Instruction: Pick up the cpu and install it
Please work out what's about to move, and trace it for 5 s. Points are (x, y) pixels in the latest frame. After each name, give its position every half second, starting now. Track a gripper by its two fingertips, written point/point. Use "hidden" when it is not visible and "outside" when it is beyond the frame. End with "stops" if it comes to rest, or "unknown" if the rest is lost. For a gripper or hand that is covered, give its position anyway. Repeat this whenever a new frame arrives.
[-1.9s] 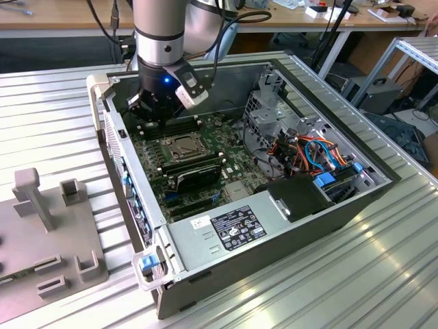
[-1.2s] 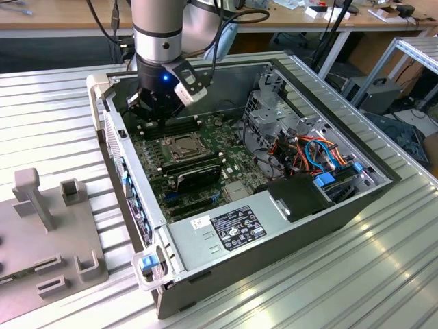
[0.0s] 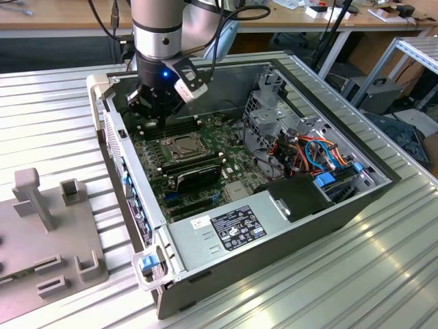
gripper: (161, 128)/(161, 128) (160, 128)/(160, 128) (160, 128)/(160, 128) (160, 128)/(160, 128) (160, 128)/(160, 128) (159, 125)/(158, 125) (157, 122)/(157, 122) (156, 119)/(155, 119) stops

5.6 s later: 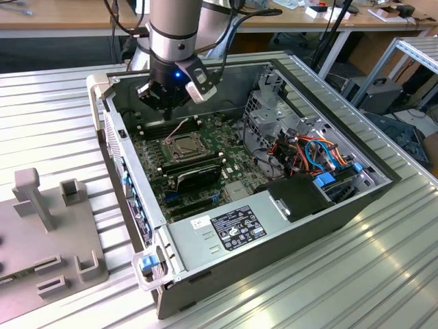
gripper: (168, 116)/(168, 116) (173, 116)/(172, 116) (175, 118)/(175, 118) (175, 121)/(175, 121) (177, 120)/(176, 120) (177, 120)/(176, 120) (177, 121)/(177, 121) stops

